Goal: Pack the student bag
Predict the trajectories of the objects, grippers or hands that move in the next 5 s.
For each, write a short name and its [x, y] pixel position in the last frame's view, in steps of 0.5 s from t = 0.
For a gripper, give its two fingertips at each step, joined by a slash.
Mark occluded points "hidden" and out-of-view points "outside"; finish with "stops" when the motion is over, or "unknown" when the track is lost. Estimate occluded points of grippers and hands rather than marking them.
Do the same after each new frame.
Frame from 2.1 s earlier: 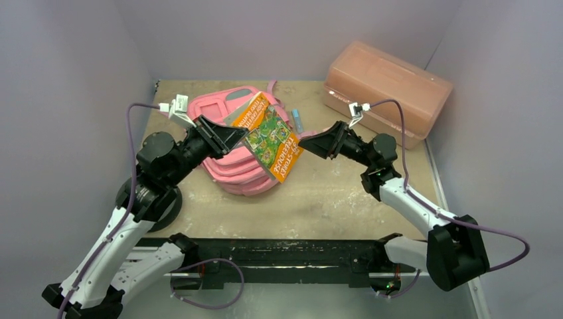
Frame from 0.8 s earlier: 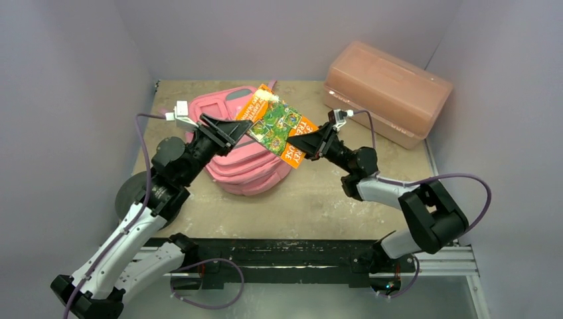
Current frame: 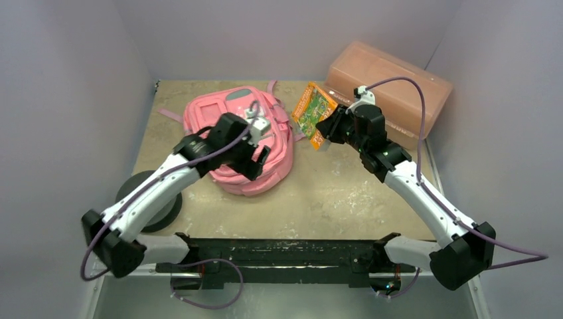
orange and green book: [315, 114] [314, 125] [313, 135] [312, 149] [288, 152] [267, 148] [251, 145] [248, 144] [246, 146] hidden hidden
robot's left gripper: [243, 160]/[261, 173] [258, 163]/[270, 178] [257, 164]/[257, 164] [246, 125]/[246, 125] [252, 128]/[252, 128] stops
robot's right gripper: [318, 123]/[323, 124] [336, 124]/[340, 125] [321, 138]/[325, 139] [317, 155]/[321, 156] [298, 156]/[300, 158] [273, 150]/[274, 153] [253, 140]/[254, 143] [243, 134]/[252, 144] [246, 157]/[254, 162] [237, 148]/[239, 150] [253, 162]/[261, 166]

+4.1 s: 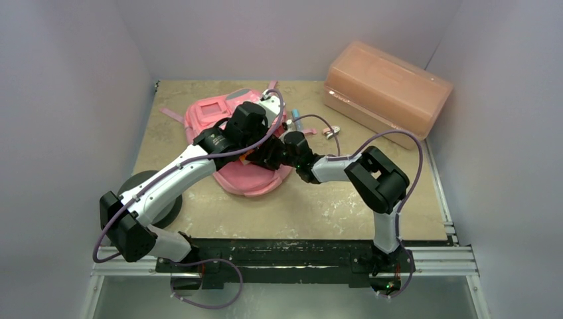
robot's left gripper: [255, 131]/[255, 131] [255, 131]/[255, 131] [255, 131]/[255, 131] [257, 132]/[257, 132] [259, 168]/[259, 168] [261, 176]/[261, 176] stops
robot's right gripper: [246, 158]/[251, 161] [237, 147]/[239, 150] [256, 160]/[266, 163] [289, 141]/[304, 141] [298, 122]/[308, 128] [299, 125]/[304, 129] [307, 128]/[318, 127] [307, 133]/[315, 124] [302, 146]/[306, 137] [295, 137]/[299, 129] [294, 140]/[297, 132]

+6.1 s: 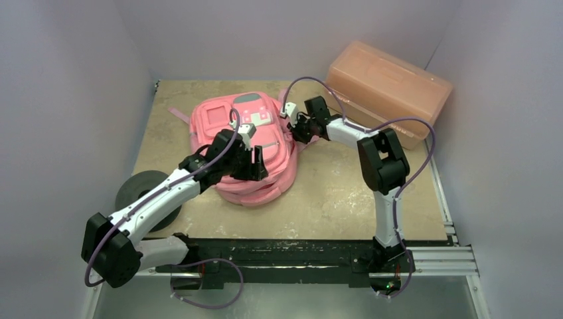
robot's left gripper: [253, 172]/[267, 174] [277, 140]/[288, 138] [278, 141]/[286, 136] [278, 141]/[286, 136] [276, 141]/[283, 137] [277, 142]/[283, 137] [271, 139]/[278, 134] [235, 138]/[246, 131] [250, 143]/[255, 137] [242, 148]/[251, 140] [254, 167]/[267, 164]
robot's right gripper: [293, 139]/[293, 139] [295, 140]/[295, 140] [293, 144]/[295, 142] [290, 146]/[293, 142] [287, 141]/[287, 141] [296, 146]/[296, 146] [291, 154]/[291, 154] [295, 149]/[295, 149] [287, 172]/[287, 172] [275, 184]/[280, 178] [293, 164]/[305, 168]

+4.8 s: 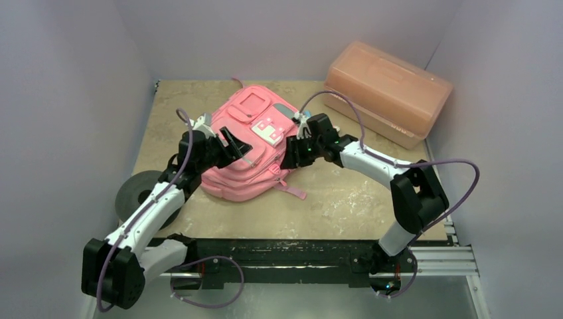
pink backpack: [250, 143] [244, 137] [238, 132] stops
robot's left gripper: [239, 154]/[251, 148] [266, 185]/[280, 183] [267, 185]/[282, 183] [273, 165]/[284, 161] [274, 163]/[281, 160] [273, 160]/[278, 158] [268, 163]/[269, 163] [249, 181]/[249, 181] [262, 153]/[278, 154] [264, 155]/[279, 157] [265, 157]/[276, 158]
robot's right gripper: [281, 167]/[289, 165] [288, 160]/[298, 166] [280, 138]/[280, 138] [278, 137]/[278, 137] [277, 137]/[277, 137] [277, 137]/[277, 137] [277, 136]/[277, 136] [278, 130]/[278, 130] stops

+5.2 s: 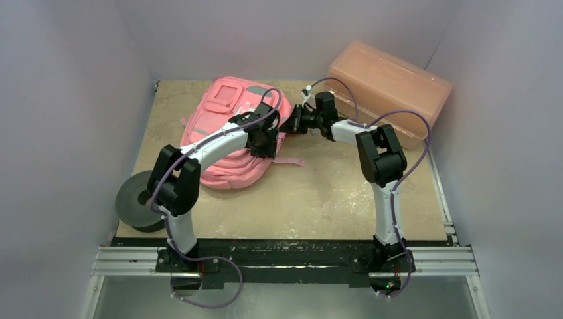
robot's left gripper: [266, 157]/[274, 157] [270, 156]/[271, 156] [263, 162]/[263, 162] [260, 163]/[260, 163] [263, 164]/[263, 164] [262, 165]/[262, 165] [263, 161]/[263, 161] [265, 161]/[265, 161] [255, 167]/[255, 167] [251, 168]/[251, 168] [259, 168]/[259, 168]
robot's right gripper: [278, 129]/[278, 129] [278, 130]/[278, 130] [277, 124]/[277, 124] [277, 124]/[285, 127] [263, 145]/[270, 149] [265, 149]/[272, 154] [270, 157]/[276, 163] [268, 155]/[269, 158] [274, 145]/[274, 145] [281, 131]/[288, 137] [259, 162]/[265, 168]

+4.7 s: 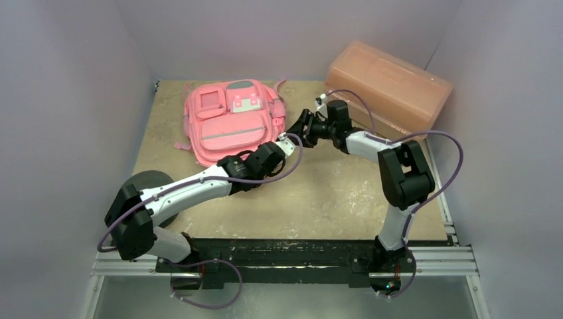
robot's left gripper: [257, 165]/[257, 165] [261, 169]/[261, 169] [263, 170]/[263, 170] [233, 179]/[233, 179] [259, 168]/[275, 168] [269, 169]/[275, 166] [262, 165]/[268, 163] [264, 163]/[264, 163] [244, 174]/[244, 174] [266, 173]/[266, 173] [268, 176]/[268, 176]
robot's right gripper: [281, 137]/[288, 143] [259, 159]/[265, 166] [265, 160]/[265, 160] [284, 143]/[284, 143] [284, 145]/[284, 145] [281, 147]/[281, 147] [279, 147]/[279, 147] [279, 147]/[279, 147] [272, 137]/[272, 137] [283, 134]/[293, 139] [270, 157]/[270, 157]

